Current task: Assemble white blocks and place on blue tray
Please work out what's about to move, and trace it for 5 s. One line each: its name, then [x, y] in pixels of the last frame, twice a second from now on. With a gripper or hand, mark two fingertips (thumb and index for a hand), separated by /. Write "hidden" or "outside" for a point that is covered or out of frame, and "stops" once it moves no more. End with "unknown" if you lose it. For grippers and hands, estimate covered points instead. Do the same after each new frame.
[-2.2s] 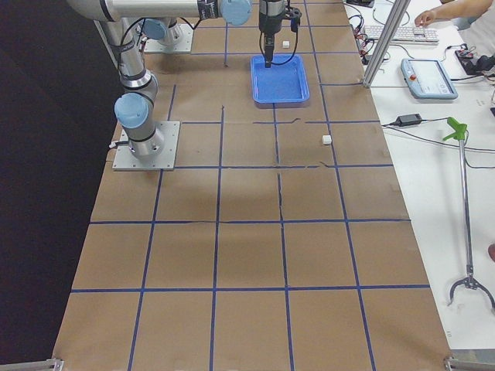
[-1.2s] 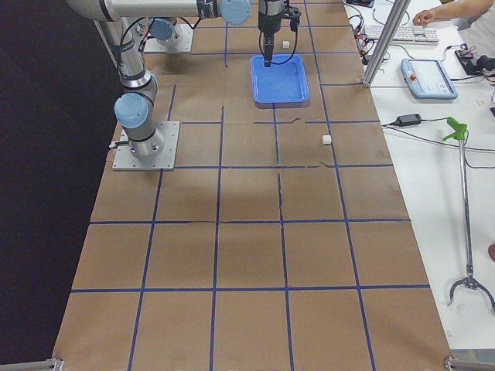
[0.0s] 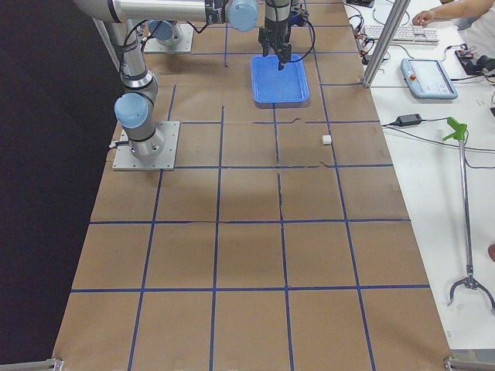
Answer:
white block: hidden hidden hidden [276, 68] [275, 72] [274, 77] [274, 79] [274, 79] [274, 79] hidden hidden
robot's left gripper: [286, 40]/[286, 46] [287, 39]/[286, 43] [286, 45]/[282, 49] [280, 62]/[274, 64] [277, 73]/[270, 73] [278, 78]/[271, 79] [284, 70]/[267, 72] [276, 31]/[257, 33] outside/[247, 0] outside outside
robot's right gripper: [266, 58]/[281, 70] [279, 75]/[302, 78] [306, 92]/[329, 88] [324, 113]/[346, 111] [323, 131]/[343, 130] [316, 135]/[335, 134] [315, 138]/[332, 137] [320, 138]/[330, 138] [326, 133]/[334, 133] [318, 111]/[326, 111] [297, 87]/[305, 87]

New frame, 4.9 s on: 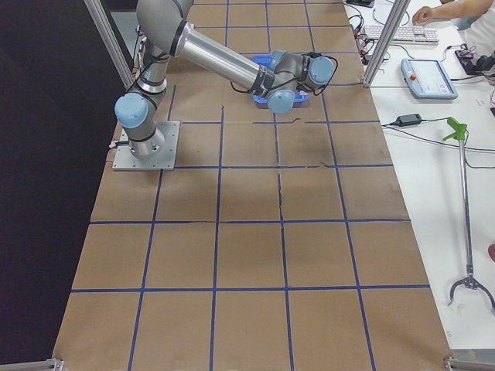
human hand: [422, 24]/[413, 22] [417, 19]/[411, 16] [413, 13]/[410, 9] [416, 12]/[413, 8] [418, 12]/[415, 9] [418, 12]/[415, 9] [422, 15]/[419, 12] [426, 17]/[423, 14] [424, 17]/[420, 16] stops
robot's right gripper: [299, 90]/[307, 89] [286, 74]/[293, 74] [278, 80]/[285, 80] [276, 82]/[283, 82] [274, 82]/[280, 81] stops

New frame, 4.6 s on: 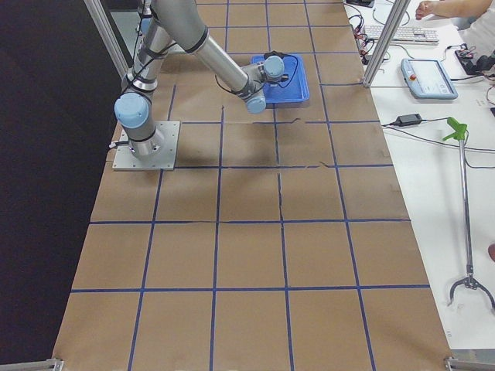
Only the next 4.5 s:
robot's right gripper: [270, 82]/[277, 81] [270, 81]/[277, 81] [271, 81]/[277, 81] [270, 81]/[278, 81] [270, 78]/[284, 79] [277, 71]/[294, 76] [283, 70]/[299, 80] [281, 62]/[289, 79] [273, 45]/[274, 62] [267, 46]/[266, 61]

